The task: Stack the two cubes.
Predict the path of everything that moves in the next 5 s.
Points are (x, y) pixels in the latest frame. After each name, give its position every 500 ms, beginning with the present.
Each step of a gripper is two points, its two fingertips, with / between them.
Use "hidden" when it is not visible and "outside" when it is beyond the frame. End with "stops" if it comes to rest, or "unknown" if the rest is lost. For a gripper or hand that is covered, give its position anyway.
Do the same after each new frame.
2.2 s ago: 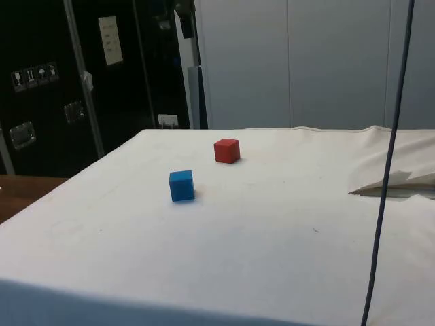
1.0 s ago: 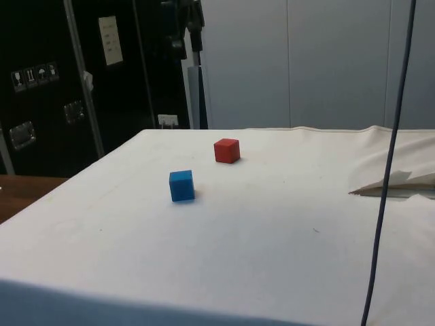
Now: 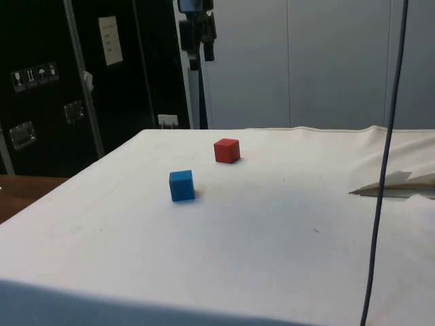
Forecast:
robot gripper: (194, 69)/(209, 60) (202, 79)/(215, 70) (206, 91)/(219, 81) (211, 101)/(224, 90) (213, 109)/(226, 97) (216, 116)/(229, 104) (217, 124)/(230, 112) (217, 133)/(231, 121) (219, 141)/(233, 128) (220, 147)/(234, 133) (221, 151)/(234, 137)

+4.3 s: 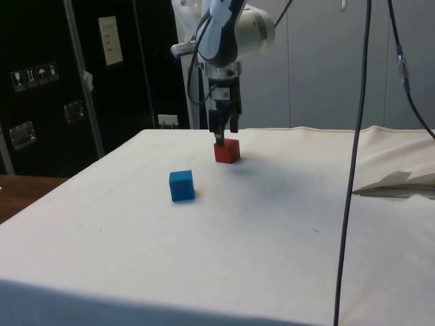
red cube: (227, 151) (227, 151) (227, 151) (227, 151) (226, 148) (220, 143) (214, 136) (206, 129) (200, 124) (194, 125) (187, 130)
robot gripper: (220, 145)/(234, 132) (221, 149)/(234, 135) (221, 153)/(234, 139) (222, 156)/(234, 142) (222, 154)/(232, 143) (216, 149)/(226, 136) (209, 142)/(220, 130) (201, 135)/(213, 123) (194, 130)/(206, 119) (187, 131)/(201, 120) (180, 136)/(194, 124)

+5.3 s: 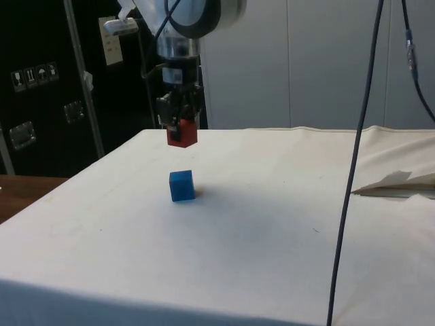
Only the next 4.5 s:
red cube: (182, 133) (176, 141) (175, 149) (175, 157) (174, 164) stops
robot gripper: (175, 139)/(190, 127) (169, 147)/(184, 134) (168, 156)/(184, 142) (167, 164)/(183, 150) (167, 170)/(183, 156) (169, 170)/(185, 156) (170, 171)/(185, 156) (168, 171)/(187, 156) (164, 171)/(189, 156) (160, 157)/(187, 144)

